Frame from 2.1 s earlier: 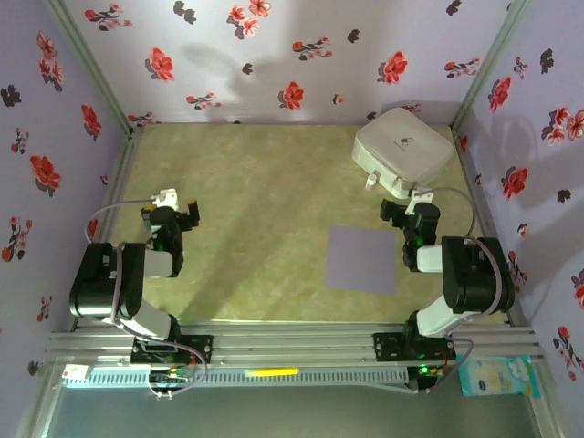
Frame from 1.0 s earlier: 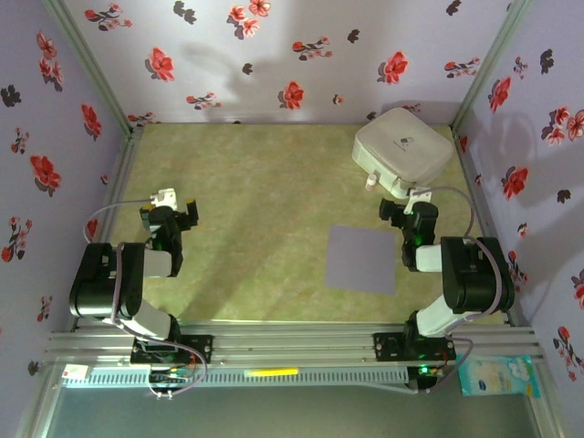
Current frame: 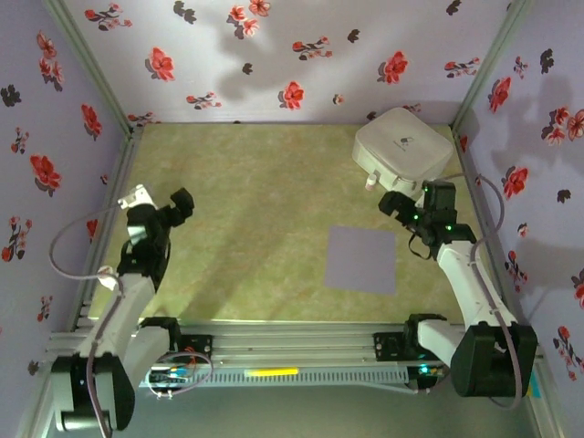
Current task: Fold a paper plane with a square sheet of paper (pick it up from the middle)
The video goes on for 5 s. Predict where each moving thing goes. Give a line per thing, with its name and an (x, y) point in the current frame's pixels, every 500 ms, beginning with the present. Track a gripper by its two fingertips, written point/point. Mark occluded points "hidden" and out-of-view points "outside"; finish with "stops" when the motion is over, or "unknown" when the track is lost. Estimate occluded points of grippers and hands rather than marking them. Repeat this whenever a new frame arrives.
lavender square paper: (361, 259) (361, 259) (361, 259) (354, 258) (319, 251) (311, 249) (305, 250) (285, 250) stops
robot's left gripper: (152, 206)/(180, 191) (213, 224)/(238, 216) (279, 232)/(305, 234) (264, 226)/(294, 228) (240, 223)/(271, 221) (233, 227)/(264, 224) (236, 228)/(266, 226) (224, 225)/(255, 221) (248, 224)/(274, 224) (267, 237)/(294, 241) (268, 244)/(296, 246)
robot's right gripper: (386, 202)/(412, 218) (363, 237)/(387, 252) (360, 243)/(383, 257) (345, 244)/(368, 257) (304, 237)/(327, 248) (308, 225)/(332, 237) (308, 233)/(332, 242) (288, 231)/(309, 244) (325, 215)/(346, 231) (332, 223)/(357, 238) (333, 227)/(358, 242)

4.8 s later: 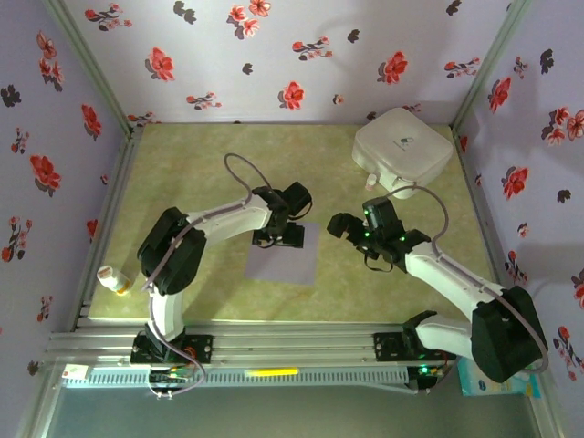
lavender square paper: (282, 252) (282, 252) (284, 251) (284, 251) (284, 251) (284, 250) (286, 248) (288, 247) (297, 237) (304, 238) (302, 244)
robot's left gripper: (266, 241)/(294, 243) (268, 246)/(296, 248) (271, 247)/(298, 249) (271, 246)/(299, 248) (271, 247)/(298, 249) (273, 247)/(296, 249) (279, 245)/(294, 246) (281, 242)/(292, 242) (288, 231)/(298, 229) (300, 231)/(308, 227) (291, 244)/(301, 239)
robot's right gripper: (333, 226)/(358, 241) (333, 228)/(358, 243) (332, 231)/(357, 246) (332, 231)/(356, 246) (331, 232)/(356, 247) (331, 230)/(356, 245) (339, 221)/(364, 238) (346, 222)/(370, 240) (350, 218)/(373, 235) (343, 216)/(364, 230) (325, 219)/(345, 233)

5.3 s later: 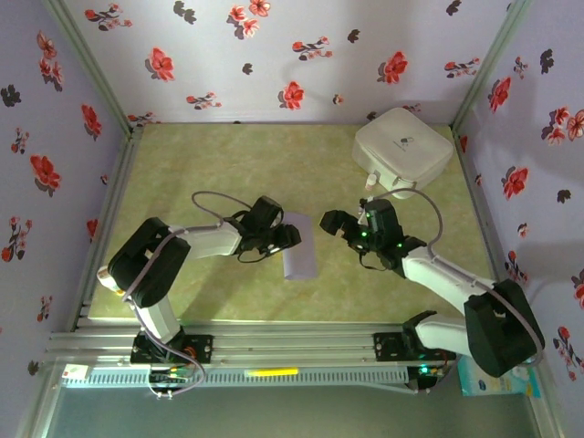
robot's right gripper: (323, 221)/(344, 235) (323, 224)/(342, 238) (322, 225)/(341, 238) (322, 229)/(335, 238) (307, 237)/(307, 237) (301, 246)/(301, 246) (304, 248)/(304, 248) (304, 248)/(304, 248) (321, 217)/(322, 217) (334, 225)/(335, 226) (333, 226)/(335, 227)

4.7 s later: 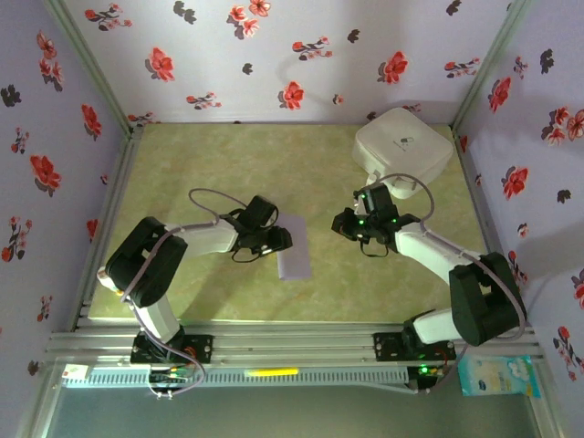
robot's right gripper: (333, 226)/(335, 227) (333, 227)/(335, 228) (331, 226)/(333, 227) (330, 227)/(333, 228) (330, 228)/(332, 229) (328, 229)/(331, 231) (323, 236)/(323, 236) (306, 239)/(306, 239) (301, 241)/(301, 241) stops

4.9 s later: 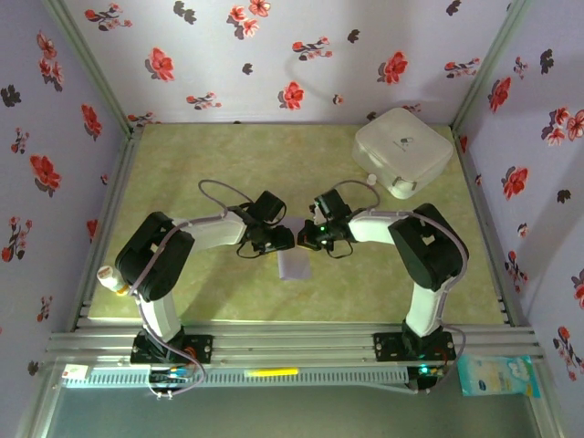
robot's left gripper: (277, 248)/(290, 245) (272, 242)/(287, 238) (280, 232)/(281, 232) (286, 239)/(286, 239) (288, 242)/(288, 242) (282, 250)/(282, 250) (281, 245)/(281, 245) (282, 257)/(282, 257) (283, 253)/(283, 253) (285, 260)/(285, 260) (283, 264)/(283, 264)

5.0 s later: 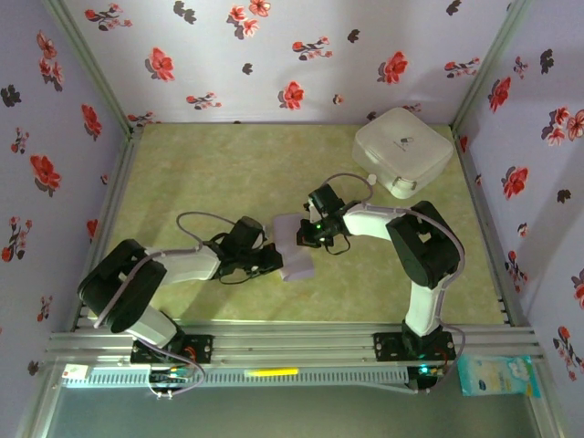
robot's left gripper: (283, 264)/(283, 264) (290, 266)/(290, 266) (285, 273)/(285, 273) (287, 270)/(287, 270) (287, 274)/(287, 274) (283, 283)/(283, 283) (289, 229)/(289, 229) (282, 235)/(282, 235) (279, 238)/(279, 238) (279, 228)/(279, 228) (278, 227)/(278, 227)

